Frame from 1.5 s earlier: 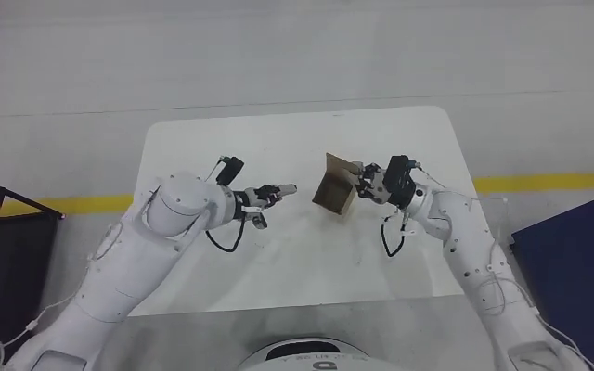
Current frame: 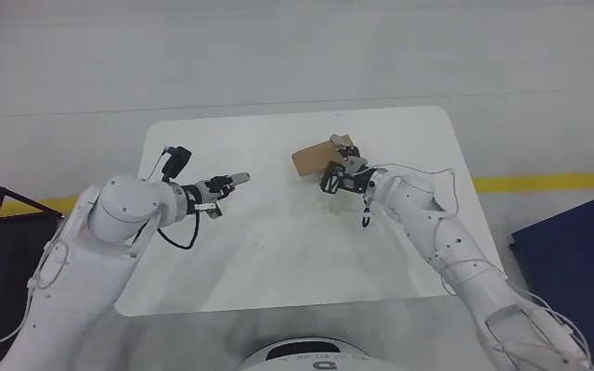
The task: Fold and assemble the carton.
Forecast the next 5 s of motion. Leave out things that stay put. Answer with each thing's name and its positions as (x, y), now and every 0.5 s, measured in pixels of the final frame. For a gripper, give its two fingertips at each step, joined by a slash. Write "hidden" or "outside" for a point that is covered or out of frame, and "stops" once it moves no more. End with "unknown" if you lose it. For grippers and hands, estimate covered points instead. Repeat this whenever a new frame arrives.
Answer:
brown cardboard carton: (324, 158) (324, 165) (324, 172) (324, 187) (325, 188) (330, 187) (337, 187) (329, 185) (325, 186) (323, 187) (319, 196)
robot's left gripper: (216, 207)/(250, 175) (221, 215)/(252, 183) (221, 213)/(252, 180) (227, 209)/(260, 177) (232, 207)/(266, 176) (242, 206)/(283, 182) (254, 199)/(300, 181) (270, 196)/(317, 179) (267, 198)/(311, 176) (270, 197)/(313, 174) (263, 202)/(302, 174)
robot's right gripper: (317, 179)/(334, 136) (314, 164)/(320, 142) (322, 155)/(323, 154) (333, 169)/(333, 169) (326, 166)/(327, 163) (349, 188)/(366, 145) (342, 190)/(367, 155) (333, 195)/(356, 161) (332, 189)/(354, 161) (331, 185)/(336, 178) (327, 194)/(327, 194)

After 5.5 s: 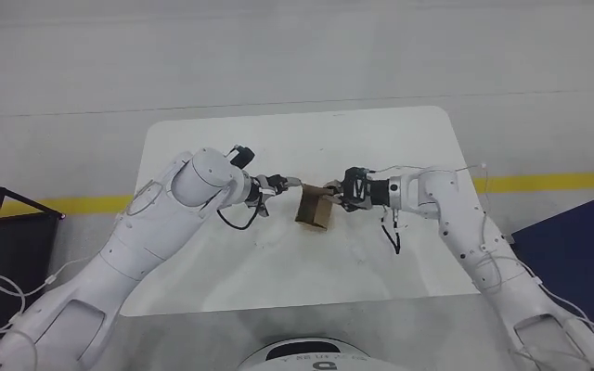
brown cardboard carton: (315, 207) (317, 201) (328, 205) (330, 203) (330, 202) (332, 200) (334, 199) (329, 198) (325, 197) (315, 197) (306, 195)
robot's left gripper: (263, 209)/(301, 181) (269, 219)/(306, 192) (273, 225)/(314, 203) (281, 223)/(323, 203) (281, 221)/(322, 199) (280, 219)/(321, 196) (274, 213)/(313, 188) (272, 222)/(313, 202) (275, 221)/(317, 201) (268, 216)/(312, 199) (282, 209)/(306, 203)
robot's right gripper: (321, 199)/(322, 187) (328, 211)/(351, 169) (336, 200)/(346, 188) (344, 206)/(352, 196) (341, 205)/(345, 200) (351, 193)/(351, 193) (347, 193)/(359, 183) (346, 197)/(353, 188) (341, 201)/(349, 189) (331, 205)/(337, 195) (331, 202)/(336, 193)

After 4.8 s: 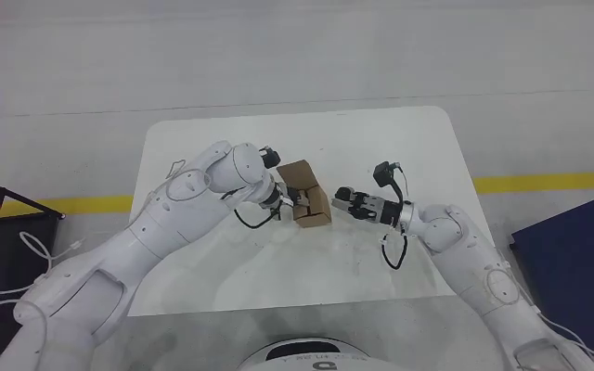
brown cardboard carton: (308, 197) (304, 193) (309, 190) (311, 188) (311, 188) (309, 187) (313, 187) (318, 203) stops
robot's left gripper: (277, 212)/(310, 202) (287, 204)/(302, 201) (285, 200)/(301, 197) (282, 202)/(297, 199) (277, 198)/(301, 192) (289, 197)/(301, 194) (298, 196)/(299, 196) (292, 206)/(318, 201) (264, 207)/(304, 189) (263, 197)/(285, 181) (269, 194)/(296, 174)
robot's right gripper: (330, 203)/(336, 194) (330, 201)/(335, 191) (325, 199)/(331, 189) (323, 200)/(328, 190) (324, 200)/(329, 190) (329, 200)/(334, 191) (335, 187)/(340, 171) (329, 206)/(337, 179) (327, 221)/(336, 179) (324, 233)/(335, 183) (322, 232)/(328, 189)

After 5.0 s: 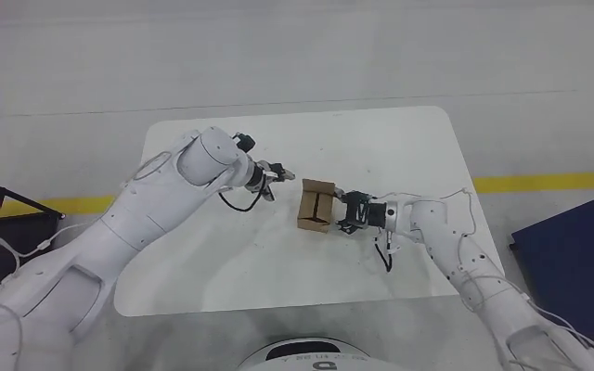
brown cardboard carton: (316, 206) (313, 205) (311, 204) (311, 204) (313, 203) (314, 200) (315, 198) (311, 195) stops
robot's left gripper: (269, 194)/(296, 174) (274, 197)/(311, 177) (276, 206)/(315, 193) (278, 206)/(317, 194) (279, 209)/(319, 197) (281, 208)/(319, 197) (282, 209)/(319, 199) (283, 207)/(322, 192) (274, 198)/(307, 174) (267, 202)/(297, 174) (260, 197)/(290, 160)
robot's right gripper: (322, 232)/(328, 189) (319, 229)/(323, 187) (322, 213)/(328, 178) (332, 219)/(342, 175) (325, 212)/(337, 171) (326, 209)/(338, 170) (323, 207)/(334, 173) (322, 203)/(331, 174) (319, 202)/(328, 169) (316, 200)/(324, 167) (318, 207)/(321, 175)

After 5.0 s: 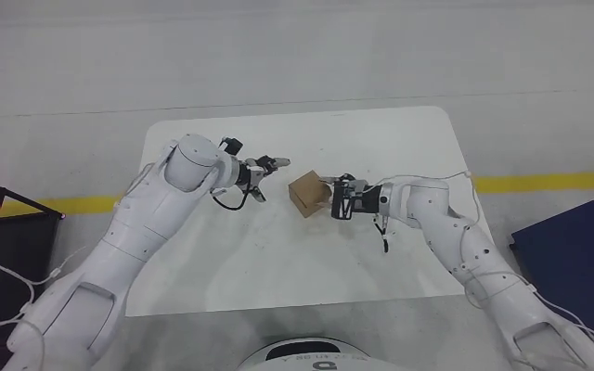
robot's left gripper: (260, 197)/(290, 160) (270, 210)/(303, 176) (280, 218)/(310, 182) (280, 224)/(311, 188) (280, 223)/(311, 187) (277, 219)/(308, 184) (276, 220)/(310, 186) (277, 223)/(312, 190) stops
robot's right gripper: (318, 207)/(321, 175) (318, 212)/(320, 174) (320, 209)/(324, 171) (321, 206)/(324, 170) (316, 186)/(316, 181) (314, 197)/(316, 176) (322, 212)/(328, 174) (323, 206)/(329, 175) (323, 206)/(328, 175) (323, 208)/(328, 176) (322, 199)/(331, 167)

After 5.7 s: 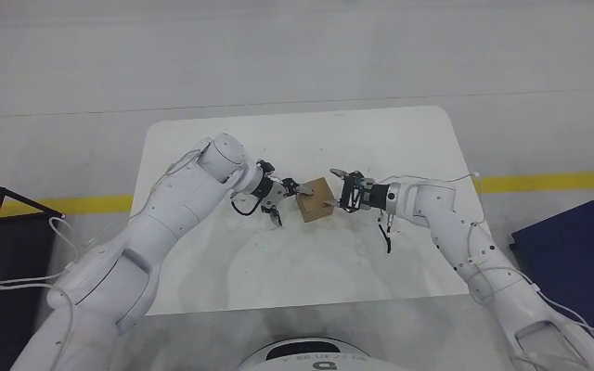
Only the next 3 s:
robot's left gripper: (278, 223)/(314, 191) (277, 206)/(307, 169) (281, 208)/(308, 172) (280, 205)/(307, 169) (279, 204)/(308, 168) (294, 192)/(326, 157) (264, 172)/(286, 134)
robot's right gripper: (324, 208)/(333, 169) (330, 194)/(341, 157) (333, 199)/(344, 163) (327, 201)/(337, 164) (338, 194)/(351, 158) (350, 186)/(367, 149) (366, 163)/(400, 114)

